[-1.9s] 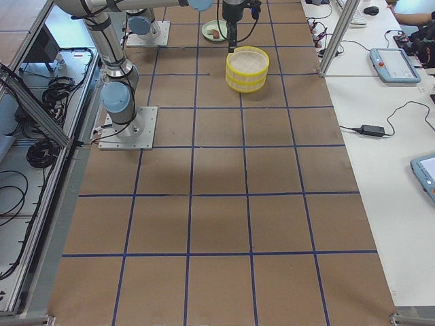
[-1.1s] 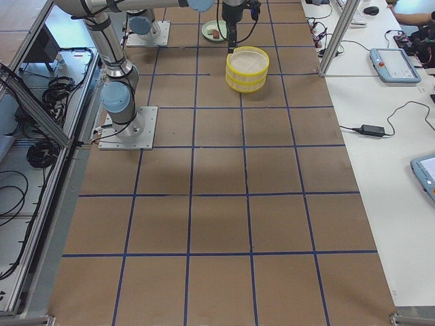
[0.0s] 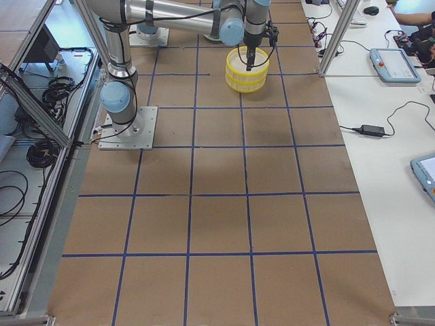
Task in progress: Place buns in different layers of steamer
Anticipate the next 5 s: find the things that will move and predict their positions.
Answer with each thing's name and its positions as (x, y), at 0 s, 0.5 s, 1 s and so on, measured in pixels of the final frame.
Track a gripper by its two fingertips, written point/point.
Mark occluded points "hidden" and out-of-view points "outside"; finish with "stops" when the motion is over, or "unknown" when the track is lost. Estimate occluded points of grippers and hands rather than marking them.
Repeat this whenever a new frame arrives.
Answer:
yellow steamer layer: (247, 65) (248, 66) (249, 67) (250, 71) (252, 81) (254, 90) (254, 97) (252, 103) (251, 103) (251, 91) (251, 74)
right gripper: (249, 71)/(249, 65) (248, 75)/(249, 69) (248, 79)/(248, 74) (249, 85)/(250, 81) (254, 95)/(254, 91) (258, 104)/(258, 100) (259, 111)/(259, 108) (258, 117)/(258, 113) (258, 117)/(258, 114) (254, 104)/(255, 101) (250, 87)/(250, 83)
left gripper: outside outside outside (212, 27)/(213, 23) (220, 22)/(221, 18) (228, 18)/(229, 13) (236, 28)/(237, 23) (244, 47)/(244, 43) (245, 52)/(245, 48) (238, 45)/(239, 41) (229, 35)/(229, 31)

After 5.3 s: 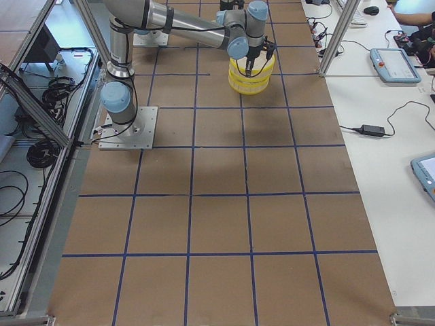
brown bun: hidden hidden hidden hidden hidden (239, 1) (242, 12) (249, 31) (256, 50) (258, 55) (258, 55)
right gripper: (247, 77)/(248, 73) (246, 77)/(247, 73) (246, 77)/(246, 74) (246, 79)/(247, 75) (246, 80)/(247, 75) (247, 80)/(248, 75) (244, 75)/(245, 69) (239, 66)/(241, 60) (234, 56)/(236, 50) stops
left gripper: (223, 30)/(224, 26) (218, 32)/(219, 28) (217, 32)/(218, 28) (219, 31)/(220, 27) (226, 21)/(227, 17) (234, 10)/(235, 6) (240, 13)/(241, 9) (245, 27)/(246, 23) (250, 41)/(251, 37) outside outside

